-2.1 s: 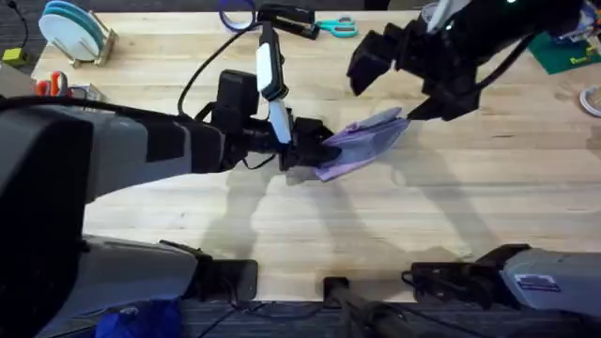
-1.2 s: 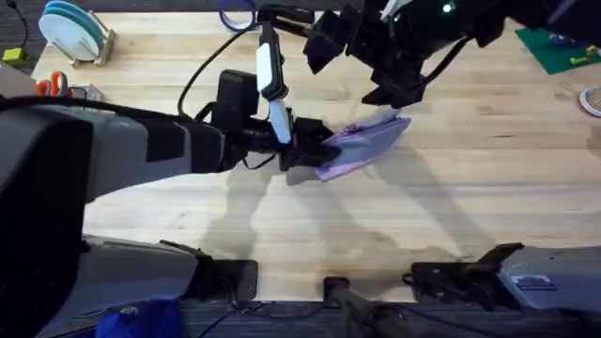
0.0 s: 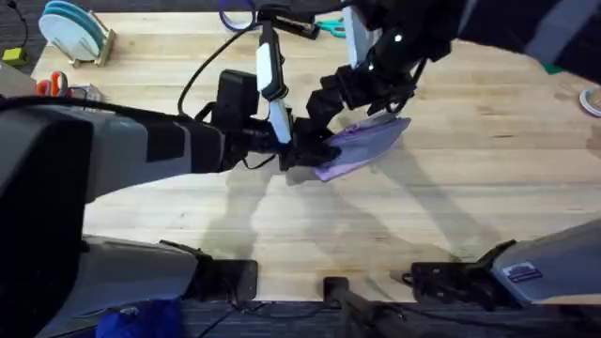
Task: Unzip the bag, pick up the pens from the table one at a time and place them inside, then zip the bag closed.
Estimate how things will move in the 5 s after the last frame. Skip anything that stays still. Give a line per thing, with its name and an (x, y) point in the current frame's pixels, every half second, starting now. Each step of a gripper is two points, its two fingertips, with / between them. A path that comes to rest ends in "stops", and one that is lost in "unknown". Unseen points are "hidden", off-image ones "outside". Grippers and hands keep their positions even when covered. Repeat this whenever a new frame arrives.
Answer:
robot's right gripper: (324, 123)/(366, 112) (325, 128)/(366, 117) (336, 128)/(358, 122) (348, 125)/(348, 125) (348, 125)/(348, 125) (351, 113)/(352, 113) (353, 113)/(354, 113) (360, 106)/(361, 106) (343, 97)/(395, 85) (329, 93)/(384, 93) (339, 79)/(391, 115)

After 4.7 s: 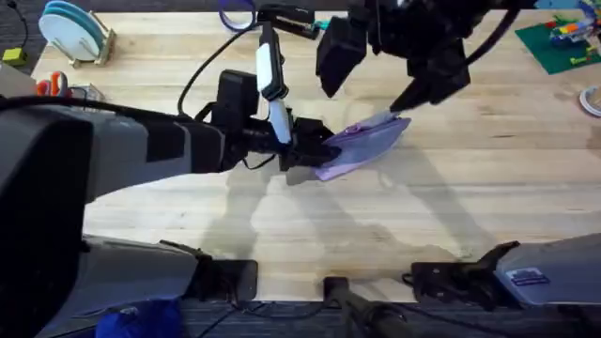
robot's right gripper: (335, 88)/(391, 107) (332, 92)/(378, 124) (332, 101)/(375, 130) (330, 115)/(370, 139) (337, 122)/(361, 136) (355, 130)/(355, 131) (356, 132)/(356, 132) (352, 118)/(352, 118) (346, 112)/(346, 112) (362, 116)/(362, 116) (398, 104)/(398, 104)

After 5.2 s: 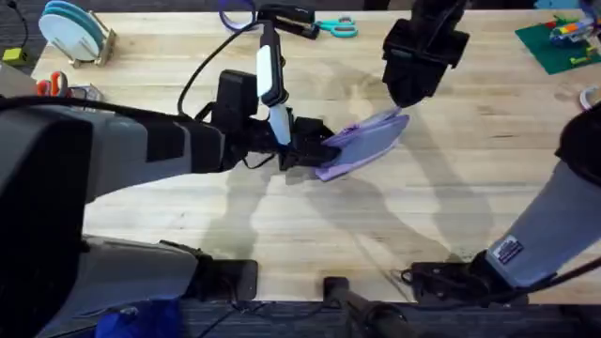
robot's right gripper: (405, 100)/(405, 100) (416, 70)/(443, 82) (359, 63)/(416, 87) (345, 58)/(402, 77) (346, 102)/(394, 89) (344, 104)/(377, 88) (345, 113)/(360, 84) (348, 124)/(348, 90) (347, 133)/(344, 101) (343, 142)/(342, 116) (343, 136)/(342, 123)

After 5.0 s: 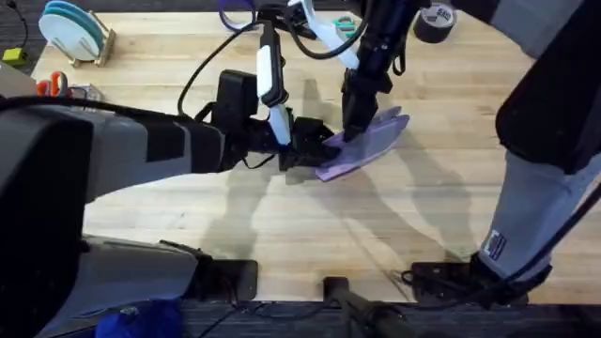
robot's right gripper: (343, 137)/(342, 122) (342, 130)/(342, 130) (341, 119)/(341, 119) (342, 118)/(342, 118) (353, 122)/(353, 122) (367, 118)/(367, 118) (387, 109)/(387, 109) (411, 99)/(412, 99) (434, 68)/(453, 44) (439, 55)/(487, 56) (438, 55)/(479, 88)

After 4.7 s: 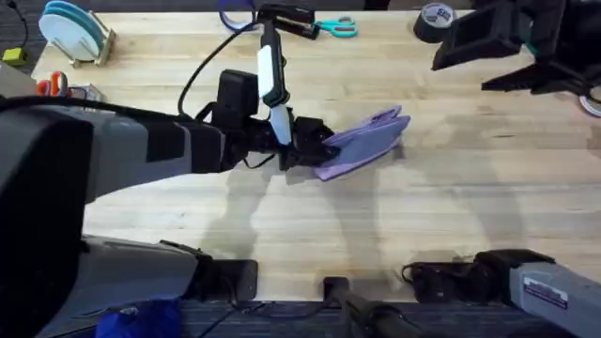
robot's right gripper: (439, 61)/(484, 83) (414, 58)/(456, 87) (358, 92)/(403, 109) (352, 91)/(394, 111) (345, 95)/(386, 115) (349, 107)/(381, 121) (370, 119)/(374, 121) (373, 120)/(373, 120) (375, 113)/(375, 113) (389, 122)/(390, 122) (425, 111)/(426, 111)

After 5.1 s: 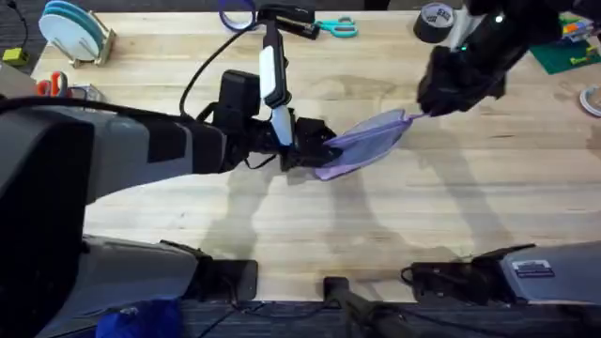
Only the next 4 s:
robot's left gripper: (341, 148)/(341, 148) (340, 148)/(340, 148) (340, 148)/(340, 148) (340, 148)/(340, 148) (337, 130)/(344, 168) (338, 109)/(350, 145) (348, 94)/(369, 132) (358, 99)/(378, 140) (360, 120)/(378, 159)
robot's right gripper: (436, 108)/(436, 108) (455, 95)/(455, 95) (472, 97)/(473, 97) (468, 93)/(532, 101) (469, 99)/(534, 107) (469, 101)/(534, 105) (467, 90)/(532, 92) stops

